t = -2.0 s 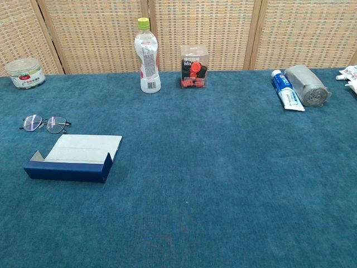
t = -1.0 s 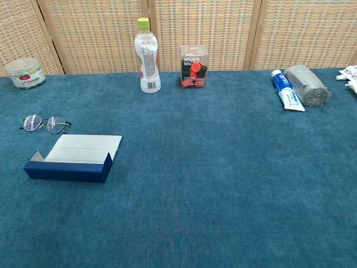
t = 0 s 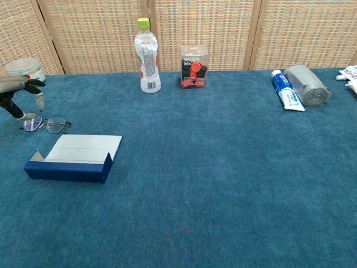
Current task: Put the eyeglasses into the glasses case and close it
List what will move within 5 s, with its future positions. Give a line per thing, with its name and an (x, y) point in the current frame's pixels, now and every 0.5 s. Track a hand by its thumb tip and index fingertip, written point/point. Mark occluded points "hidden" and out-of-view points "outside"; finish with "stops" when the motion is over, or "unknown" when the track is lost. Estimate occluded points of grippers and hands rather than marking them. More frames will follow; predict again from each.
thin-framed eyeglasses: (45, 124) (45, 124) (45, 124) (45, 125) (46, 117) (53, 105) (63, 116) (69, 134) (73, 146) (76, 152) (78, 154)
five-fingered robot hand: (36, 115)/(41, 110) (42, 118)/(48, 113) (44, 120)/(49, 117) (46, 122)/(47, 119) (45, 114)/(46, 112) (49, 103)/(52, 100) (59, 113)/(63, 111) (66, 131)/(69, 129) (71, 143)/(74, 140) (74, 149)/(76, 147) (75, 149)/(82, 145)

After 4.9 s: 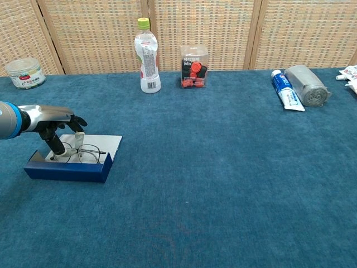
thin-framed eyeglasses: (78, 154) (79, 155) (79, 155) (79, 155) (79, 155) (79, 155) (69, 155) (45, 151) (30, 148) stops
blue glasses case: (75, 157) (75, 157) (75, 157) (75, 157) (75, 157) (75, 157) (69, 158) (46, 154) (31, 148) stops
five-fingered robot hand: (76, 151)/(78, 149) (72, 138)/(93, 129) (60, 108)/(94, 108) (83, 121)/(120, 126) (110, 147)/(148, 152) (103, 159)/(143, 165) (82, 172)/(125, 181) (30, 178)/(78, 185) (4, 176)/(31, 167) outside (0, 103)/(6, 91)

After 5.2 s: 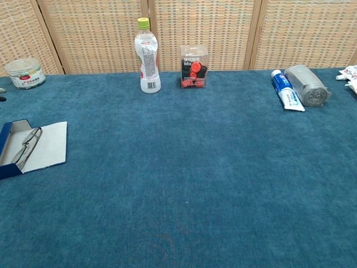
thin-framed eyeglasses: (27, 148) (32, 151) (42, 160) (46, 164) (46, 164) (46, 164) (49, 171) (51, 187) stops
blue glasses case: (29, 147) (34, 151) (45, 160) (50, 165) (50, 165) (50, 165) (51, 175) (49, 197) stops
five-fingered robot hand: (0, 103)/(6, 91) (5, 107)/(29, 97) (33, 105)/(63, 98) (59, 108)/(91, 101) (48, 92)/(81, 83) (41, 109)/(69, 102) (59, 120)/(92, 113) (78, 146)/(123, 138) (70, 153)/(116, 126) (48, 185)/(92, 128) (41, 195)/(84, 137)

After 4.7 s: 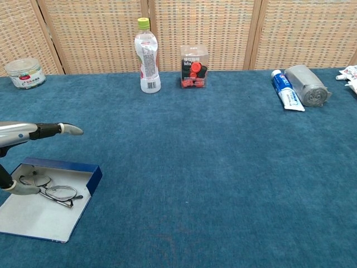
thin-framed eyeglasses: (50, 189) (50, 189) (50, 189) (51, 186) (53, 182) (53, 180) (53, 180) (53, 180) (53, 180) (53, 180) (56, 177)
five-fingered robot hand: (40, 190)/(83, 133) (41, 198)/(84, 139) (48, 203)/(89, 141) (55, 195)/(93, 136) (48, 191)/(88, 132) (24, 203)/(67, 135) (4, 224)/(35, 174) (0, 243)/(24, 210) (4, 241)/(30, 211) (10, 238)/(34, 210) (14, 231)/(36, 210)

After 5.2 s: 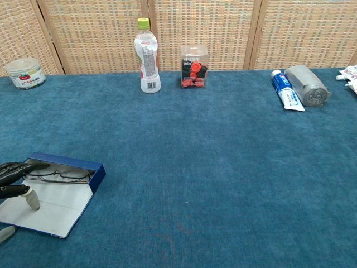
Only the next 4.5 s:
thin-framed eyeglasses: (57, 175) (62, 173) (61, 175) (45, 191) (26, 201) (27, 207) hidden hidden hidden hidden
blue glasses case: (52, 194) (59, 184) (57, 181) (40, 197) (22, 206) (27, 209) (30, 208) stops
five-fingered robot hand: (15, 228)/(37, 209) (16, 207)/(38, 199) (19, 194)/(35, 194) (7, 188)/(18, 189) (0, 189)/(2, 189) (14, 183)/(23, 189) (17, 178)/(54, 143) (0, 167)/(40, 122) (0, 212)/(64, 156) (10, 213)/(48, 179)

